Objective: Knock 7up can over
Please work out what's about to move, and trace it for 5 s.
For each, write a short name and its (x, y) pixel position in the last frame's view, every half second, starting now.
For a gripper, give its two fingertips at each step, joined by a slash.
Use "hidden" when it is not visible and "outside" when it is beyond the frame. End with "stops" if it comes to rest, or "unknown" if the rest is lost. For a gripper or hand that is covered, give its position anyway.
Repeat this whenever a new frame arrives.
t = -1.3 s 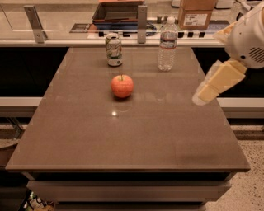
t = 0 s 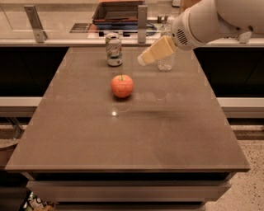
robot gripper: (141, 61)/(159, 30) (133, 61)/(152, 32) (125, 60)/(144, 34) (117, 59)/(136, 35) (109, 57)/(128, 35) (103, 57)/(121, 37) (101, 57)/(118, 38) (100, 56)/(116, 38) (99, 55)/(114, 38) (98, 53)/(111, 38) (100, 50)/(109, 40)

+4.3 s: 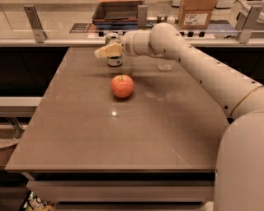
7up can: (114, 50) (113, 50) (111, 51) (111, 48) (111, 46) (114, 44) (120, 44) (121, 48) (119, 53) (116, 57) (111, 60)
robot gripper: (97, 54)/(112, 37) (99, 51)/(110, 40) (101, 48)/(108, 41) (102, 46)/(108, 39) (103, 44)/(108, 38) (105, 43)/(110, 36) (109, 43)/(114, 36) (109, 47)/(114, 40) (107, 53)/(112, 46) (104, 60)/(110, 52) (98, 65)/(105, 56)

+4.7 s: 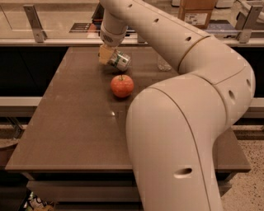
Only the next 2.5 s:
7up can: (115, 58) (109, 61) (107, 62) (106, 62) stops
robot gripper: (102, 62)/(108, 54) (96, 66)/(103, 57) (94, 68)/(101, 59) (93, 68)/(100, 59) (93, 68)/(100, 59) (90, 74)/(102, 55)

